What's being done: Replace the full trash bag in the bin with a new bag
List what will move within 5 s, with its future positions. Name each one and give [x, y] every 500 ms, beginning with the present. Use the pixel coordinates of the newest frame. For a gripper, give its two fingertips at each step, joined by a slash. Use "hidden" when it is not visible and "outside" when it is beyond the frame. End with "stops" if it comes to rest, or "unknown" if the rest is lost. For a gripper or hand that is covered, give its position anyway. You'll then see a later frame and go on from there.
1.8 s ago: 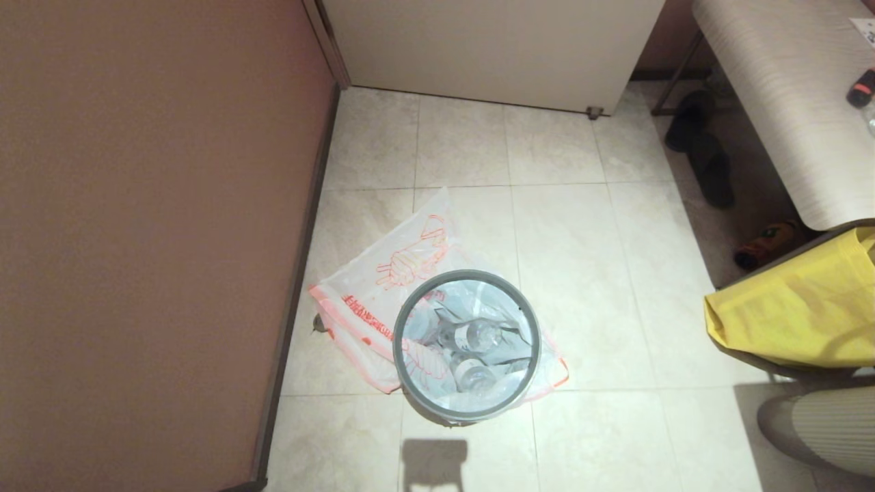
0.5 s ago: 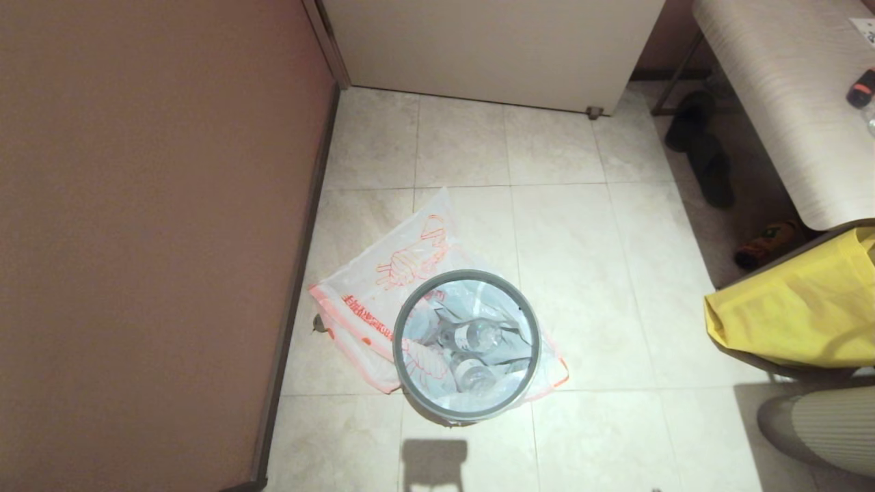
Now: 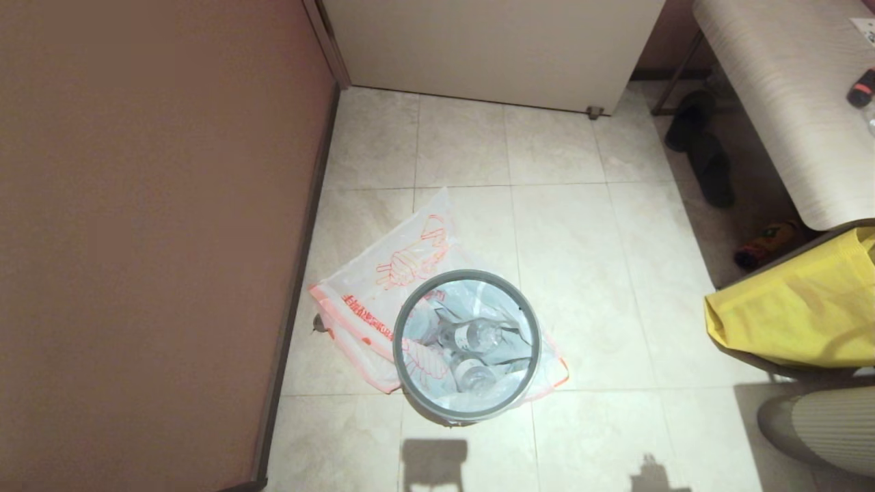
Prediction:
gray bin ring: [468, 344] [468, 344] [468, 344] [468, 344] [467, 345] [465, 347] [462, 349] [463, 344] [472, 343] [480, 339] [486, 313]
black trash bin: [466, 348] [466, 348] [466, 348] [466, 348] [466, 349] [464, 350] [463, 352] [464, 348] [472, 346] [480, 343] [508, 340]
full white trash bag: [473, 348] [473, 348] [473, 348] [473, 348] [473, 349] [471, 350] [469, 352] [470, 348] [478, 345] [487, 343] [514, 341]
robot's right gripper: outside outside [691, 293]/[693, 293] [586, 304]/[587, 303] [534, 321]/[554, 316] [509, 334]/[551, 320] [521, 333]/[547, 324] [532, 315]/[536, 314] [535, 312]/[539, 311] [540, 312]/[544, 311] [549, 293]/[553, 292]

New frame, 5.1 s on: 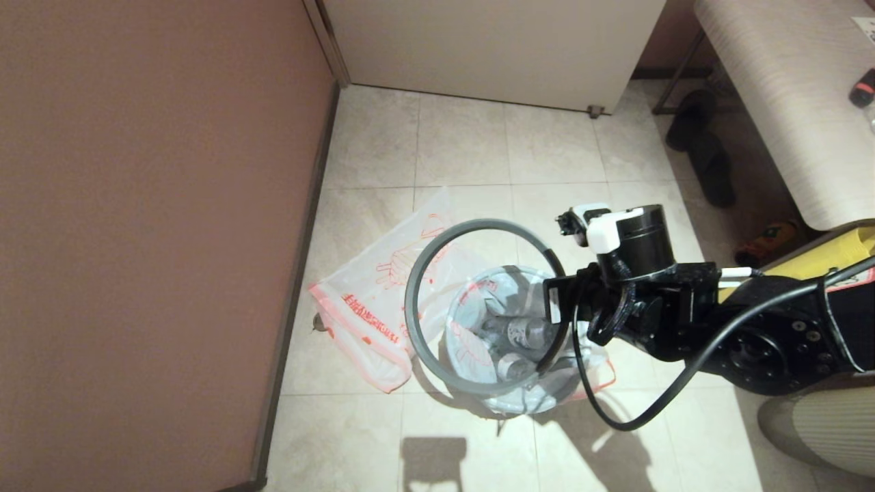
gray bin ring: [487, 305] [587, 256] [671, 229] [697, 298] [675, 395] [656, 422] [642, 426] [623, 426] stops
robot's right gripper: [560, 281]/[564, 280] [663, 250]/[668, 251] [750, 236]/[755, 238] [774, 300]/[779, 301] [746, 391]/[750, 392] [722, 422]/[726, 422] [715, 422]/[719, 423] [700, 424]/[738, 428] [673, 400]/[722, 408] [649, 397]/[663, 399] [636, 401]/[640, 402]

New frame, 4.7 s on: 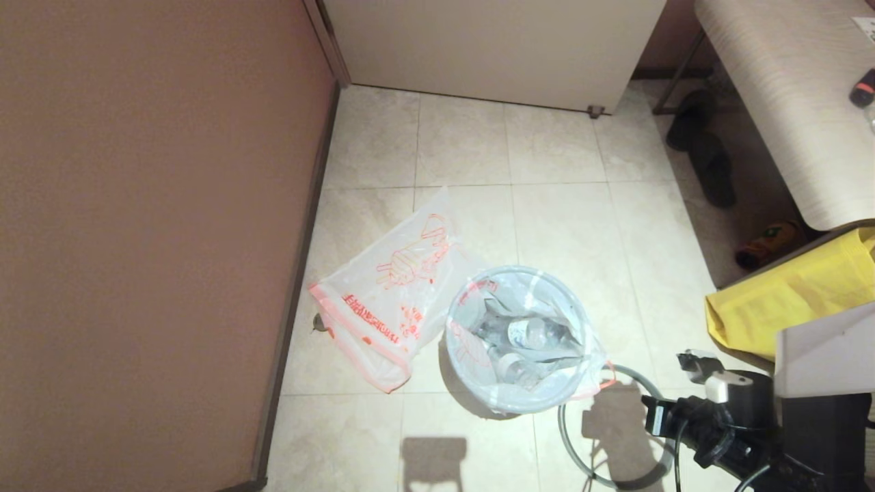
robot's right gripper: [650, 402]/[651, 402] [623, 402]/[640, 404] [602, 383]/[640, 386] [608, 369]/[656, 374] [595, 362]/[643, 363] [576, 365]/[623, 360] [580, 356]/[627, 349] [590, 368]/[616, 364] [615, 368]/[616, 368] [608, 351]/[609, 351] [613, 331]/[614, 331]

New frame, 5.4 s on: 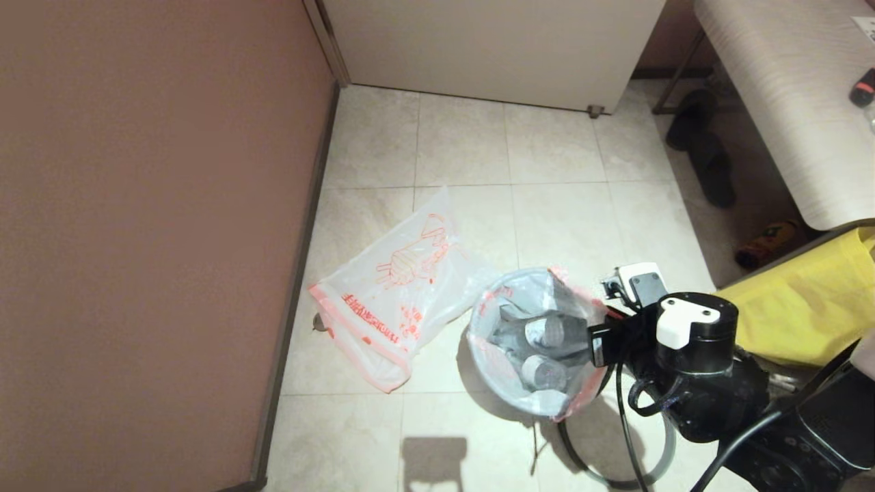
full white trash bag: [539, 343] [545, 342] [534, 328] [528, 333] [548, 318] [601, 263] [655, 207] [705, 158] [724, 140] [671, 191] [618, 243]
robot's right gripper: [606, 309]/[607, 308] [589, 307]/[590, 307] [562, 294]/[564, 294] [577, 304]/[578, 303] [582, 313]/[584, 312] [658, 195]/[660, 195] outside outside outside [762, 126]/[763, 127] [705, 211]/[726, 212]

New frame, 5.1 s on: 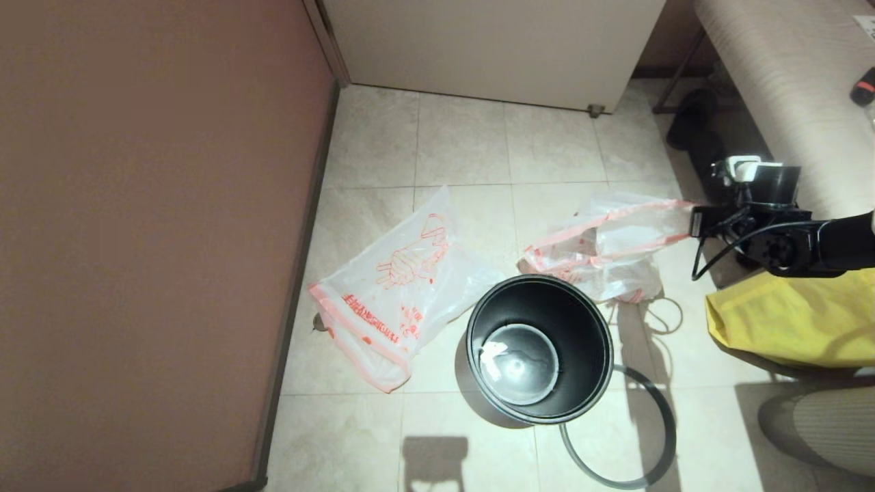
full white trash bag: [611, 250] [624, 258] [636, 271] [633, 262] [638, 230] [624, 242] [670, 230] [719, 211] [669, 226] [620, 242] [583, 254]
robot's right gripper: [703, 213]/[729, 214] [705, 212]/[759, 215] [675, 227]/[726, 252] [673, 187]/[716, 227] [716, 111]/[733, 175] [726, 159]/[749, 221] [770, 133]/[771, 213] outside/[832, 112] [773, 136]/[764, 219] [786, 137]/[757, 225] [834, 101]/[793, 213]

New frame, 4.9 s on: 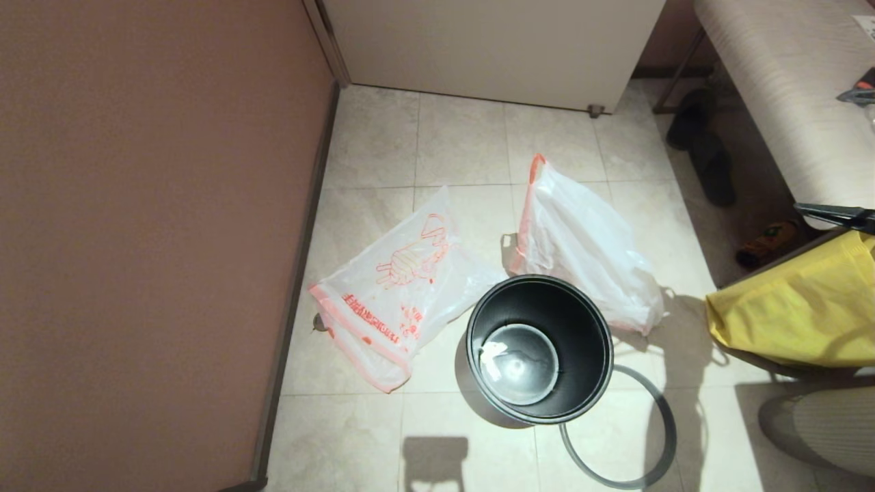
robot's right gripper: [832, 102]/[791, 207] [754, 179]/[747, 278] [718, 316]/[782, 356] [860, 421]/outside outside outside outside [709, 387]/[710, 386] outside outside outside

